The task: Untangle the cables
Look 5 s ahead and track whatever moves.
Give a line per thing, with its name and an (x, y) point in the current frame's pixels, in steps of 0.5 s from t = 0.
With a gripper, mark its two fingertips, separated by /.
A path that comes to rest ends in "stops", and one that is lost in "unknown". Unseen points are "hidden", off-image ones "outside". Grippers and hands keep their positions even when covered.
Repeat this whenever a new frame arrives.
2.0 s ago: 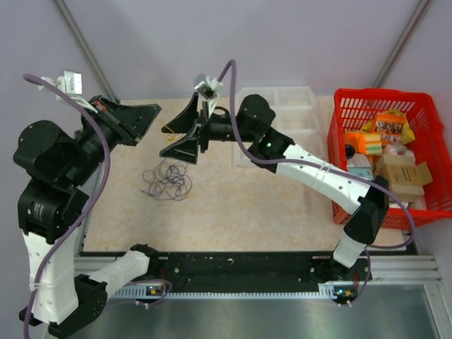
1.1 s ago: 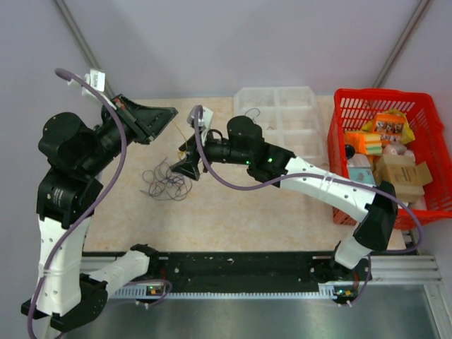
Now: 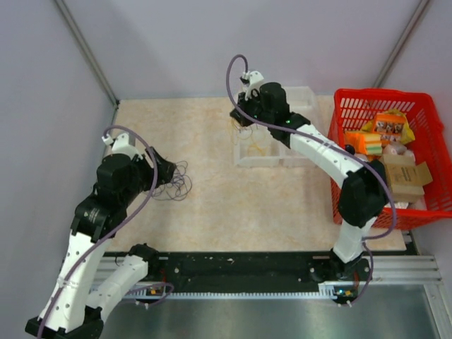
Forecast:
yellow cable: (249, 141) (256, 148) (256, 148) (256, 148) (256, 148) (257, 148) (259, 148) (260, 149) (263, 149) hidden hidden
robot's left gripper: (157, 170)/(174, 165) (169, 177)/(183, 173) (170, 177)/(184, 173) (172, 180)/(186, 176) (175, 183)/(188, 179) (177, 183)/(190, 179) (177, 183)/(190, 179) (177, 184)/(190, 180) (172, 188)/(190, 179) (160, 190)/(175, 174) (155, 188)/(171, 173)
robot's right gripper: (231, 114)/(231, 114) (253, 137)/(253, 137) (253, 147)/(263, 142) (250, 129)/(260, 125) (240, 144)/(246, 142) (238, 154)/(245, 149) (242, 151)/(242, 151) (252, 148)/(252, 148) (259, 152)/(259, 152) (246, 140)/(259, 132) (219, 152)/(233, 144)

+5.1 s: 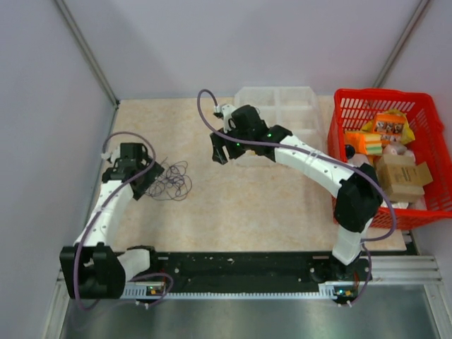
purple cable: (167, 182) (169, 182) (171, 182) (173, 171) (181, 176) (190, 193) (191, 193) (206, 195) (237, 199) (260, 201) (259, 201)
purple cable: (170, 182) (172, 182) (174, 182) (177, 165) (181, 155) (181, 155) (175, 145) (166, 140) (148, 137) (141, 139) (162, 155)
purple cable: (165, 182) (168, 182) (170, 182) (171, 164) (171, 145) (169, 139) (163, 130) (155, 127) (140, 126) (135, 130) (155, 148)
robot's left gripper: (144, 191)/(159, 174) (154, 199)/(162, 190) (160, 194)/(172, 183) (168, 170)/(168, 170) (160, 104)/(160, 104) (163, 98)/(163, 98) (154, 86)/(154, 86) (146, 77)/(146, 77) (123, 55)/(123, 55) (137, 80)/(137, 80) (170, 147)/(170, 147)
robot's right gripper: (214, 158)/(227, 149) (216, 160)/(229, 151) (215, 161)/(228, 152) (209, 164)/(221, 156) (198, 157)/(208, 148) (200, 162)/(207, 148) (173, 172)/(179, 158) (173, 181)/(180, 166) (211, 179)/(211, 179) (254, 171)/(254, 171) (248, 142)/(248, 142)

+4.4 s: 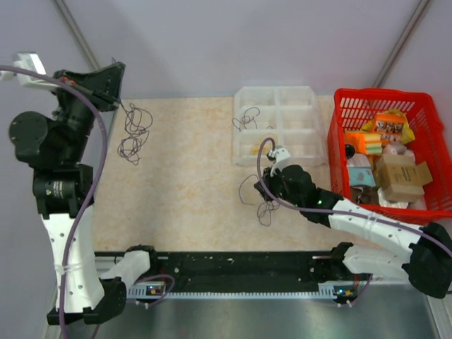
purple cable: (260, 201) (259, 201) (258, 200) (259, 200) (259, 197) (259, 194) (254, 165) (253, 136) (253, 121) stops
purple cable: (135, 135) (156, 151) (177, 167) (187, 175) (187, 176) (186, 177) (187, 178) (188, 180) (190, 179) stops
purple cable: (130, 125) (150, 143) (169, 161) (180, 171) (180, 172) (180, 173) (181, 174) (181, 175) (181, 173) (181, 168) (183, 169)
robot's left gripper: (121, 62)/(121, 62) (168, 142)/(168, 142) (171, 150)/(171, 150) (173, 150)/(173, 150) (175, 152)/(175, 152) (175, 152)/(175, 152) (176, 154)/(176, 154) (178, 155)/(178, 155) (177, 144)/(177, 144) (178, 136)/(178, 136) (180, 137)/(180, 137)
robot's right gripper: (256, 184)/(256, 184) (246, 133)/(246, 133) (247, 174)/(247, 174) (251, 196)/(262, 189) (252, 201)/(271, 193) (263, 190)/(263, 190) (253, 97)/(253, 97) (259, 113)/(259, 113) (263, 115)/(263, 115) (259, 113)/(275, 109) (215, 153)/(229, 142)

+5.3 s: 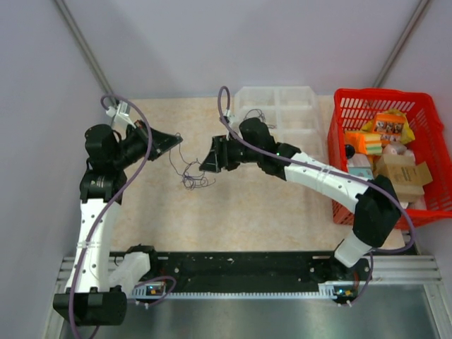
purple cable: (197, 177) (198, 178) (216, 175) (241, 180) (254, 193) (260, 199) (260, 198) (259, 199) (259, 200) (254, 200) (247, 165)
purple cable: (185, 168) (185, 169) (176, 166) (138, 170) (74, 188) (78, 194) (132, 192) (149, 187) (188, 170) (164, 179) (179, 177)
robot's left gripper: (181, 138)/(181, 138) (181, 138)/(181, 138) (153, 130)/(153, 130) (83, 123)/(83, 123) outside (127, 93)/(127, 93) (149, 136)/(149, 136) (153, 142)/(153, 142) (158, 141)/(158, 141) stops
robot's right gripper: (200, 168)/(210, 165) (193, 172)/(201, 174) (238, 171)/(238, 171) (287, 176)/(287, 176) (299, 182)/(299, 182) (274, 162)/(274, 162) (274, 178)/(274, 178) (258, 197)/(279, 188) (259, 202)/(277, 192) (265, 201)/(265, 201) (250, 141)/(250, 141)

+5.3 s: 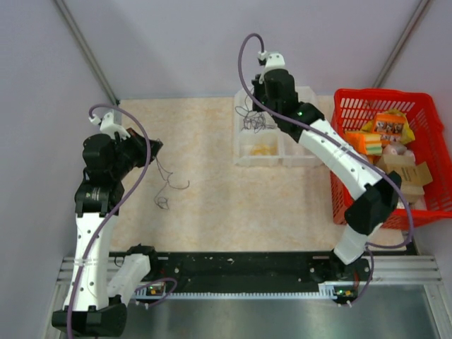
purple cable: (250, 114) (251, 102) (252, 114) (253, 123) (252, 128) (252, 128) (253, 124) (254, 115) (256, 120) stops
purple cable: (166, 182) (183, 177) (180, 176) (180, 178) (185, 182) (190, 180) (189, 181) (190, 182) (190, 182) (194, 182) (196, 182)
robot's left gripper: (160, 143)/(160, 143) (161, 143)/(161, 143) (162, 144)/(162, 144) (166, 145)/(166, 145) (174, 147)/(174, 147) (176, 147)/(176, 147) (177, 148)/(177, 148) (177, 149)/(177, 149) (177, 149)/(177, 149) (183, 147)/(183, 147) (187, 149)/(187, 149)
robot's right gripper: (254, 95)/(255, 95) (263, 81)/(263, 81) (257, 113)/(257, 113) (260, 121)/(267, 120) (258, 106)/(280, 104) (249, 120)/(265, 119) (256, 126)/(256, 126) (260, 98)/(260, 98) (265, 116)/(265, 116) (262, 121)/(285, 114) (202, 186)/(214, 165)

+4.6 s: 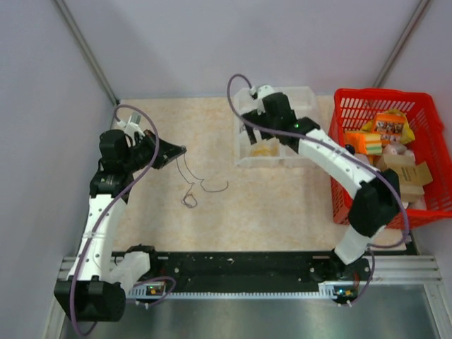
purple cable: (196, 182) (196, 182) (197, 181) (196, 178) (221, 147) (237, 93) (246, 111) (253, 120) stops
robot's left gripper: (185, 149)/(185, 149) (188, 149)/(188, 149) (187, 146)/(187, 146) (186, 146)/(186, 146) (163, 157)/(178, 147) (161, 158)/(176, 152) (166, 159)/(180, 153) (169, 160)/(182, 154) stops
robot's right gripper: (249, 135)/(272, 124) (197, 184)/(207, 163) (187, 180)/(196, 162) (188, 171)/(188, 170) (218, 141)/(218, 141) (243, 79)/(243, 79) (254, 109)/(254, 109) (272, 125)/(272, 125) (268, 124)/(268, 124) (263, 124)/(273, 118) (260, 112)/(272, 107)

